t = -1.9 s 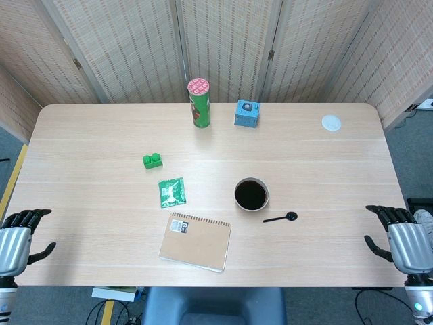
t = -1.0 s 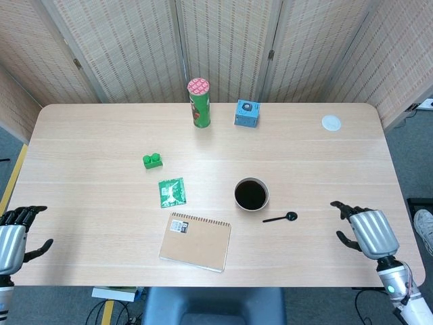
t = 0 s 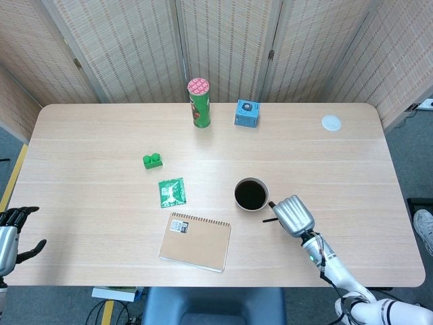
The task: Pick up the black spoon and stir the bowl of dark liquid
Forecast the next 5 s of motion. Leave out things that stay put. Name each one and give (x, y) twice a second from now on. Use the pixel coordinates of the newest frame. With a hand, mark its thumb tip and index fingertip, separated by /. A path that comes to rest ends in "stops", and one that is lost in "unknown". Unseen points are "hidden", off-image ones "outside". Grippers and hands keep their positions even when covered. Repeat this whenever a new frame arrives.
black spoon: (282, 218) (282, 218) (282, 218) (282, 217) (283, 216) (283, 214) (284, 213) (283, 212) (279, 206) (260, 196) (243, 192)
right robot hand: (280, 222)/(270, 204) (272, 221)/(264, 210) (267, 221)/(261, 212) (266, 221)/(261, 213) (267, 221)/(263, 214) (269, 221)/(265, 214) (270, 221)/(266, 214) (271, 218)/(268, 212) (271, 210)/(269, 205) (251, 201)/(250, 195) (234, 194)/(232, 189)

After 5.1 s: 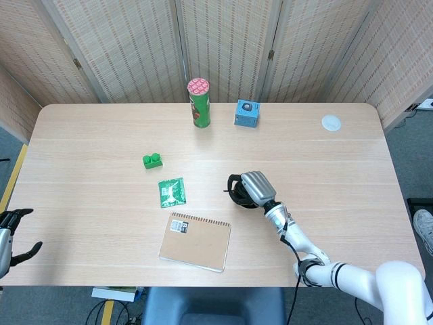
black spoon: (239, 192) (238, 192) (243, 195) (245, 194) (239, 195) (247, 197) (249, 190) (242, 193) (250, 191) (244, 190) (243, 193)
right robot hand: (231, 193)/(229, 188) (229, 194)/(227, 189) (234, 198)/(233, 193) (237, 197)/(235, 192) (230, 197)/(229, 192) (240, 200)/(238, 195) (241, 193)/(240, 188) (234, 196)/(233, 191) (242, 194)/(241, 189) (236, 192)/(234, 187) (235, 196)/(234, 191)

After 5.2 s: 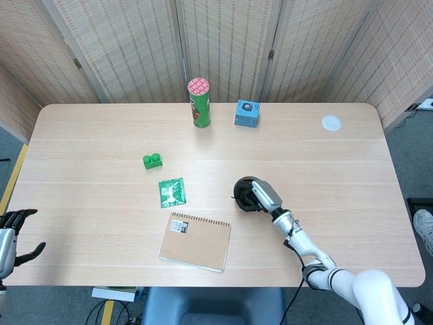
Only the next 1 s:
right robot hand: (237, 200)/(236, 194) (239, 202)/(237, 196) (258, 195)/(252, 173)

